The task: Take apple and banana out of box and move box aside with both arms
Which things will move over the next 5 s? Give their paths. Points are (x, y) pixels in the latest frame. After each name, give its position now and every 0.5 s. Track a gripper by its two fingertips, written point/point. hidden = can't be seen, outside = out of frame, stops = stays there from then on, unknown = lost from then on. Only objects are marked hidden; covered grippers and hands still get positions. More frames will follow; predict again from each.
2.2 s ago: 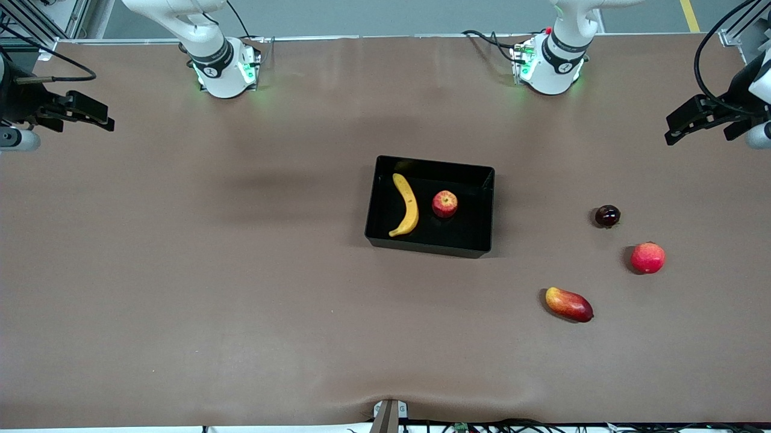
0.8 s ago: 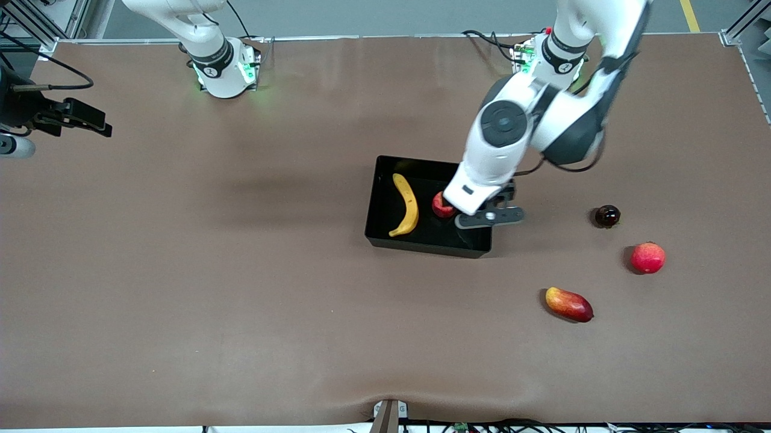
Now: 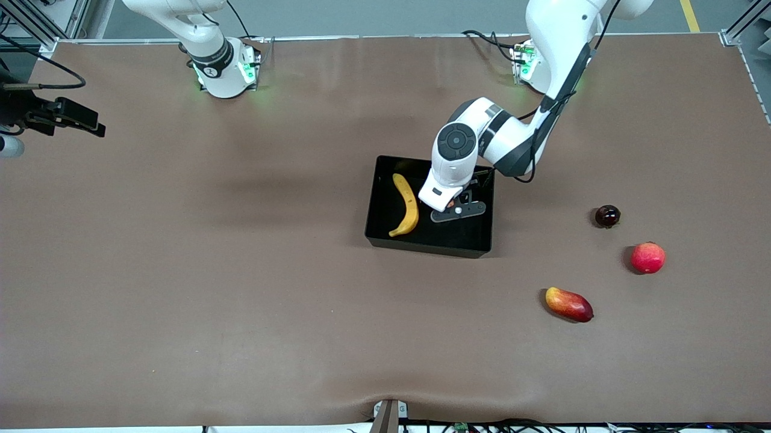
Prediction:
red-yellow apple: (445, 203) hidden hidden (517, 209) (576, 244) (606, 264) (610, 268) stops
robot's left gripper: (432, 202)/(463, 196) (432, 204)/(460, 199) (441, 198)/(465, 193) (511, 209)/(541, 205) (589, 246)/(616, 242) (594, 266)/(620, 262) (592, 271)/(628, 268) (522, 235)/(560, 232) (422, 206)/(456, 207) (400, 215)/(431, 215) (407, 218)/(425, 218)
robot's right gripper: (56, 131)/(103, 132) (56, 131)/(103, 133) (57, 132)/(104, 133) (58, 132)/(104, 133) (77, 151)/(122, 151) (76, 151)/(120, 152) (84, 154)/(129, 154) (96, 158)/(139, 158) (105, 161)/(147, 161) (118, 165)/(158, 165) (140, 166)/(178, 167)

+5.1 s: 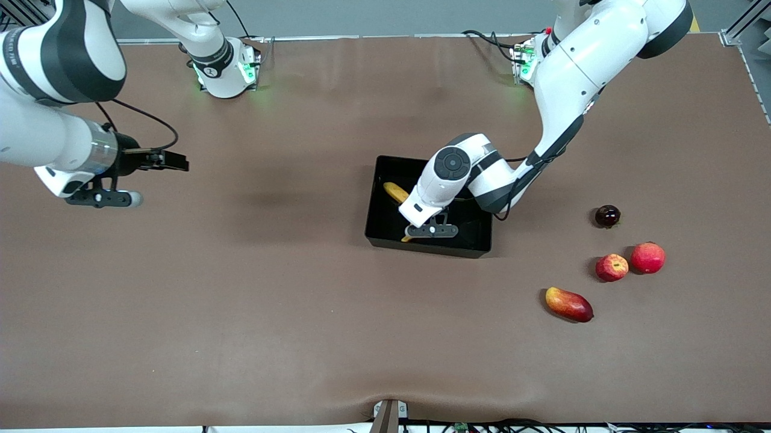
yellow banana: (407, 210) (424, 212) (432, 214) (449, 214) (507, 219) (582, 233) (615, 265) (616, 289) (612, 303) stops
black box: (430, 206) (431, 209) (431, 210) (431, 210) (431, 210) (431, 210) (426, 210) (384, 209) (320, 204) (236, 204) (176, 206)
robot's left gripper: (409, 220)/(423, 220) (431, 223)/(447, 222) (434, 221)/(449, 220) (447, 224)/(463, 223) (507, 232)/(524, 231) (591, 243)/(608, 245) (622, 276)/(639, 276) (617, 314)/(634, 314) (616, 316)/(636, 316) (641, 318)/(683, 316) (679, 248)/(728, 241)
robot's right gripper: (149, 166)/(187, 166) (205, 162)/(242, 163) (296, 187)/(331, 187) (305, 195)/(339, 196) (328, 201)/(362, 201) (369, 204)/(387, 205) (369, 207)/(371, 207) (327, 201)/(329, 201) (253, 198)/(255, 198) (170, 203)/(172, 203) (108, 207)/(109, 207)

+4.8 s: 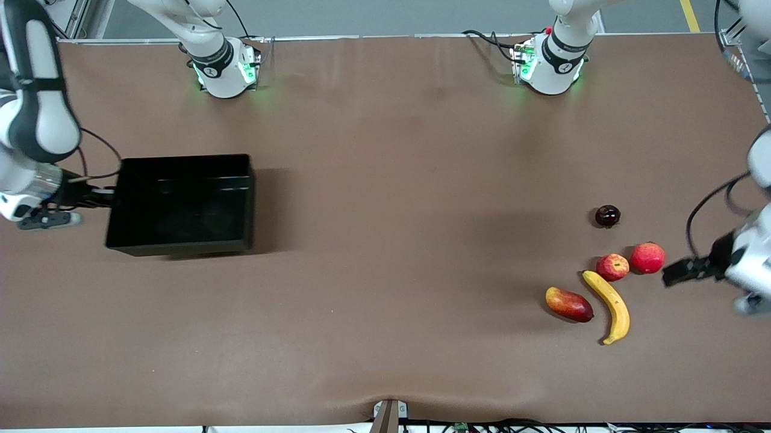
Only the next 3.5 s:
robot's left gripper: (668, 281)/(714, 275) (696, 194)/(752, 185) (676, 165)/(732, 161) (677, 152)/(730, 146) (671, 151)/(724, 146) (667, 147)/(719, 143) (668, 142)/(721, 138) (669, 141)/(723, 138)
robot's right gripper: (119, 206)/(121, 206) (113, 213)/(115, 212) (109, 211)/(120, 209) (34, 230)/(67, 217) (15, 218)/(50, 197) (22, 175)/(64, 158) (27, 138)/(72, 131) (34, 118)/(80, 115)

